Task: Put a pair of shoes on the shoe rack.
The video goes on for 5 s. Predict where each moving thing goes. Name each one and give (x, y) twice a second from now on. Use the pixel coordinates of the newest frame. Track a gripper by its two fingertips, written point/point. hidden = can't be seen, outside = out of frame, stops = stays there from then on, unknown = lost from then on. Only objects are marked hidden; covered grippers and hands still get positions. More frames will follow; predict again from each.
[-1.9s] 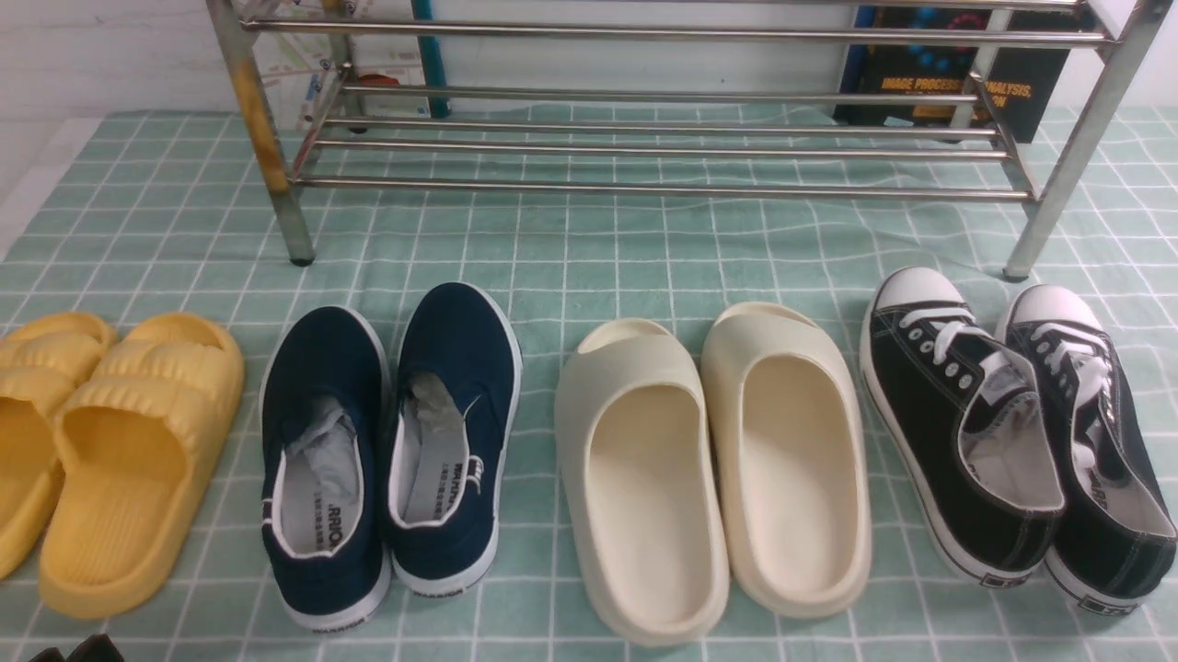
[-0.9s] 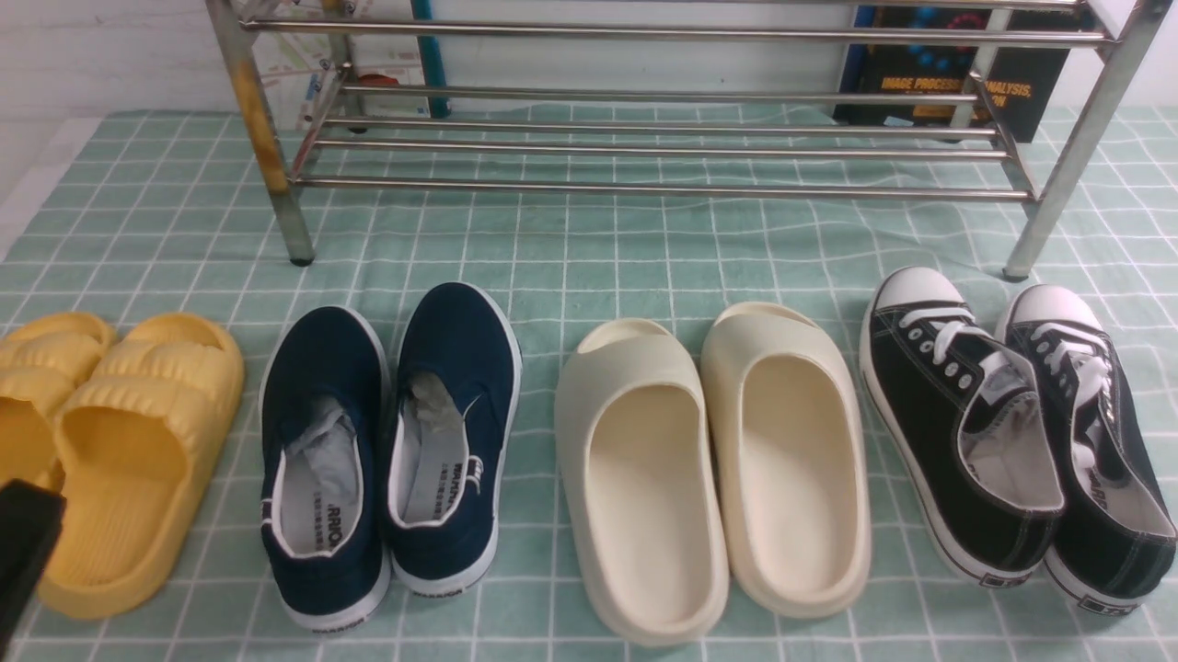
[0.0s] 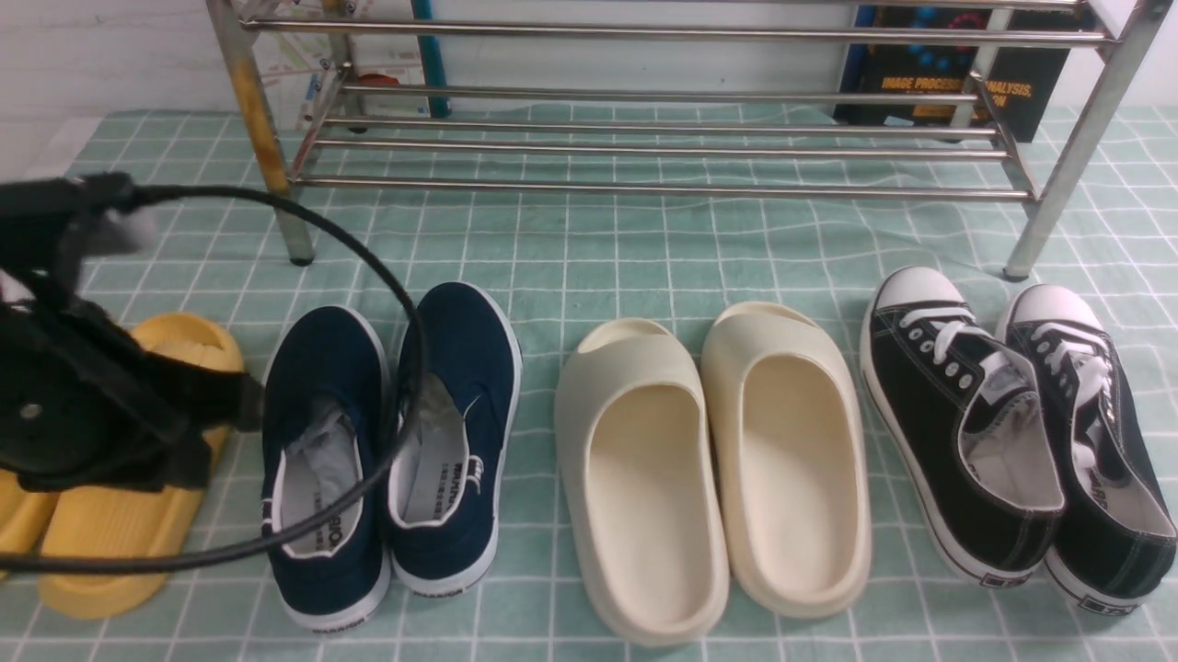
navy slip-on shoe: (328, 467) (327, 466) (317, 437) (295, 308) (365, 231) (409, 178) (396, 167) (397, 159) (398, 150) (399, 143) (413, 139)
robot's left gripper: (170, 461)/(204, 459) (245, 508)/(328, 497) (286, 503)/(289, 502) (228, 321)/(232, 320) (321, 234)/(325, 234) (387, 175)/(390, 175) (359, 163)/(362, 162) (369, 124)/(374, 123) (352, 97)/(395, 91) (363, 156)/(363, 156) (423, 248)/(423, 248)

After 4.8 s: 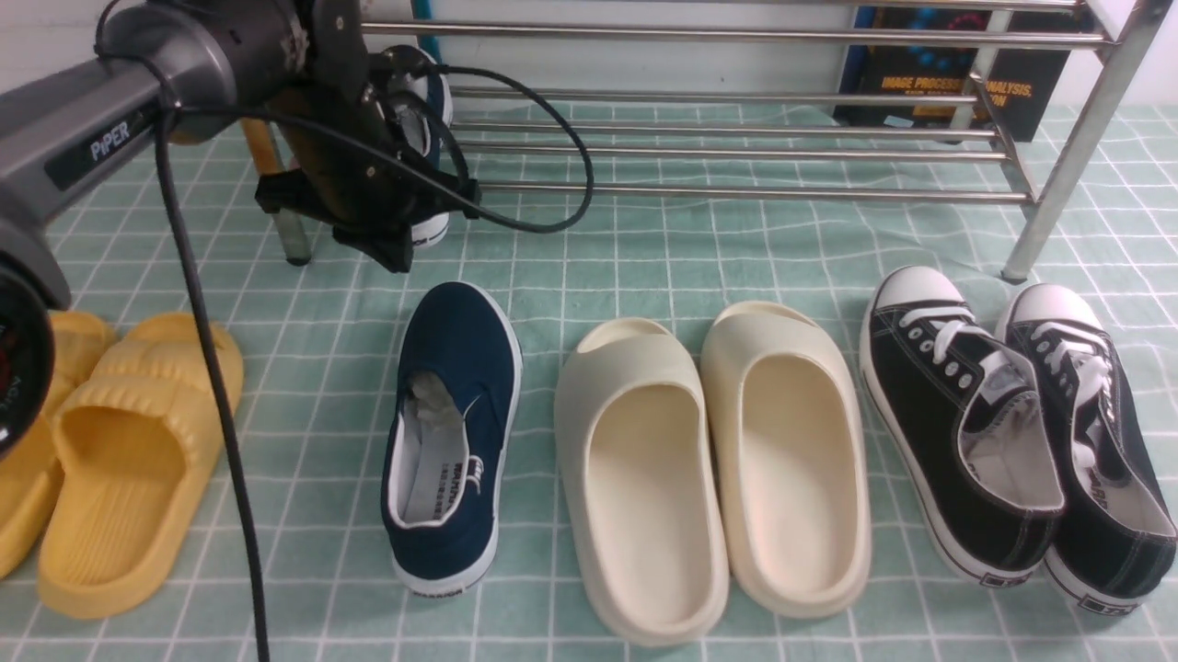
navy slip-on shoe: (399, 143) (433, 132) stops
navy slip-on shoe: (451, 438) (451, 438) (451, 438) (451, 438) (451, 438) (451, 438) (449, 438) (468, 357) (501, 217) (512, 158) (531, 116)
robot's left gripper: (423, 258)/(424, 258) (363, 220)/(363, 220) (428, 214)/(431, 213) (382, 150)/(422, 146) (308, 305)/(350, 305) (369, 513)/(425, 514) (382, 513)/(441, 510) (389, 447)/(391, 447) (449, 246)/(450, 246) (477, 192)/(478, 192) (509, 140)/(523, 136)

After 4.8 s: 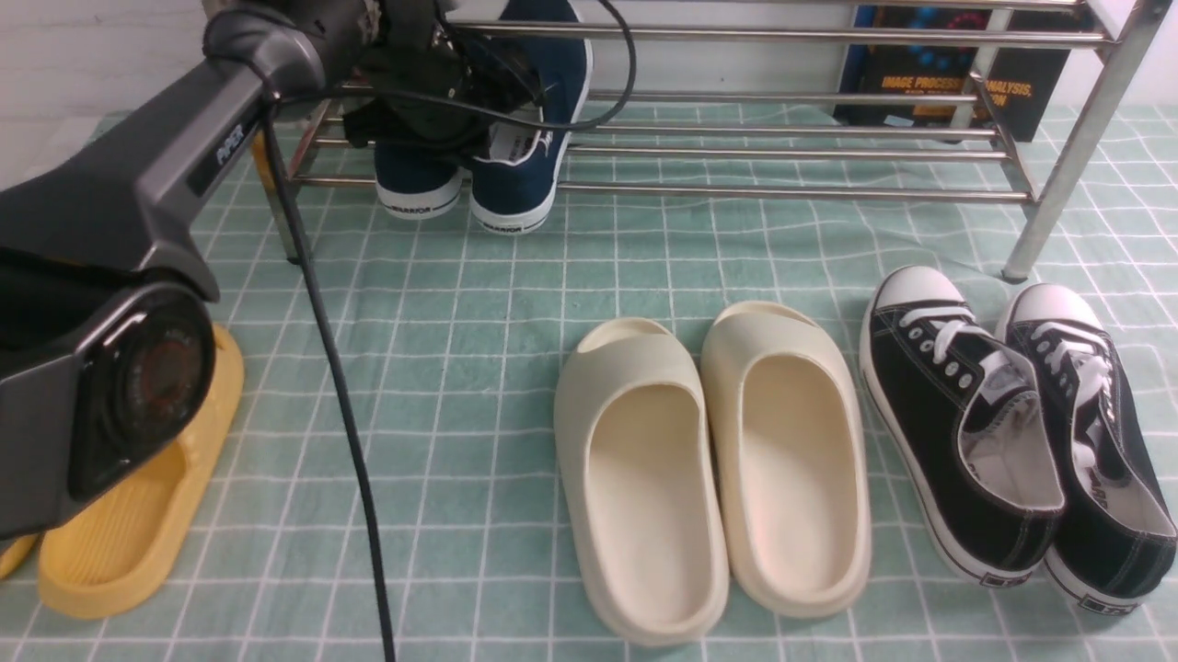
robot's left gripper: (504, 152)/(507, 151) (495, 118)/(535, 106) outside (22, 44)/(22, 44) outside outside outside (16, 606)/(16, 606) outside stops

